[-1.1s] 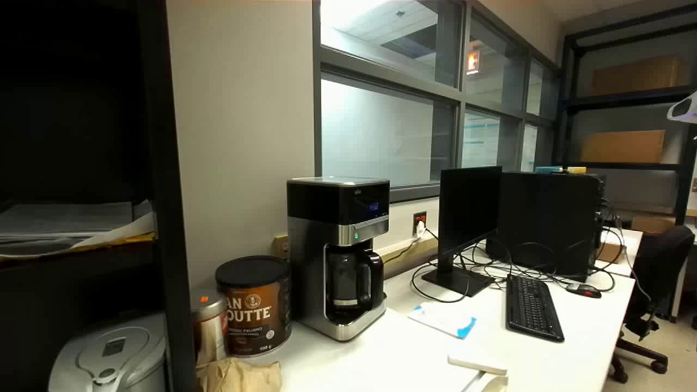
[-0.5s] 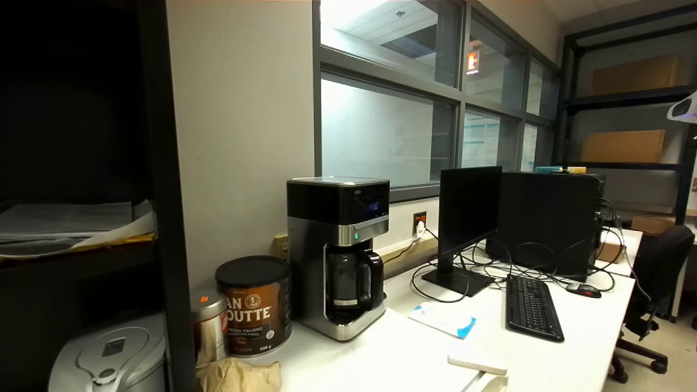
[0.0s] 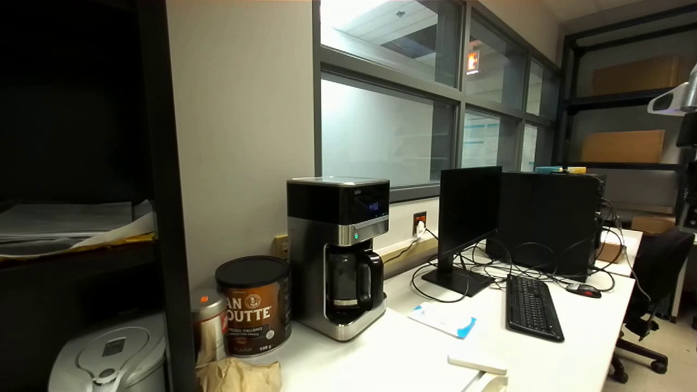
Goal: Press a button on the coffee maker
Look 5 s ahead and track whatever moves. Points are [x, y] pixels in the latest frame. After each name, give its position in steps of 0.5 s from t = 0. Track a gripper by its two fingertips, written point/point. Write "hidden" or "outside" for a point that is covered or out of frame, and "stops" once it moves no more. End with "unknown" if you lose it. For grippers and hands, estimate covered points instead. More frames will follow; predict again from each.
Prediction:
gripper: [689, 225]/[688, 232] [601, 194]/[601, 211] [523, 192]/[521, 202] [471, 197]/[471, 197] [443, 206]/[443, 206] [420, 219]/[420, 220] [401, 223]/[401, 224] [388, 223]/[388, 224] [386, 225]/[386, 225] [388, 231]/[388, 231] [407, 247]/[407, 248]

